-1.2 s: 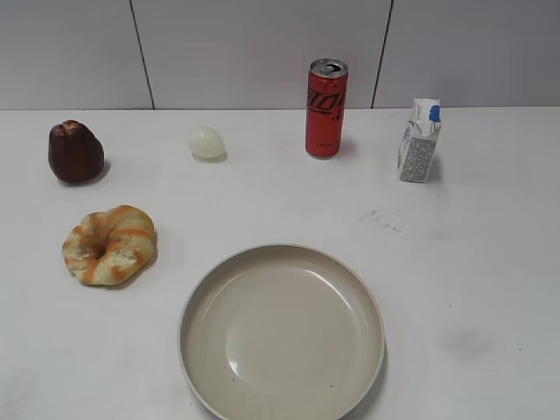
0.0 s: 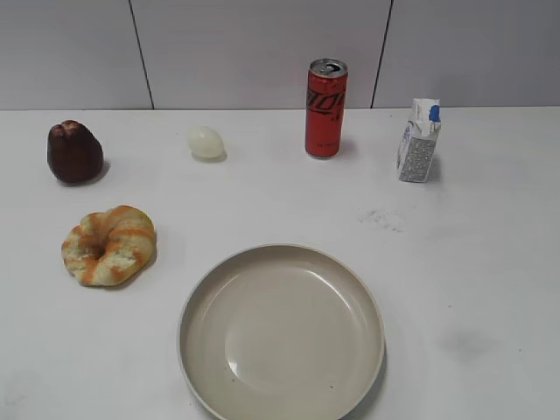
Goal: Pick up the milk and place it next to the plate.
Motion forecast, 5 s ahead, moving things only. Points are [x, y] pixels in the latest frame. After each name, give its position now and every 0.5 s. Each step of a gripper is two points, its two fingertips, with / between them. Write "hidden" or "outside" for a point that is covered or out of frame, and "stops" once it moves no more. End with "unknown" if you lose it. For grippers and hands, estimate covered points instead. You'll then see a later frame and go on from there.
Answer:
white and blue milk carton: [419, 142] [419, 142] [419, 142] [419, 142] [433, 138] [419, 113] [340, 115] [287, 174] [281, 202] [284, 211] [284, 211]
robot's right gripper: outside [505, 74]/outside [420, 72]/[462, 74] [404, 125]/[440, 125] [414, 131]/[434, 131] [438, 85]/[460, 81] [282, 115]/[294, 101] [260, 167]/[262, 148] [268, 207]/[266, 183] [252, 175]/[257, 137] [357, 28]/[396, 9]

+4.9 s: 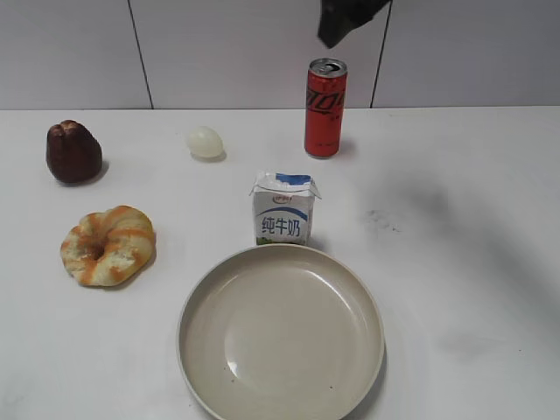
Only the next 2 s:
robot's right gripper: [329, 41]/[363, 18] [488, 1]/outside outside outside outside

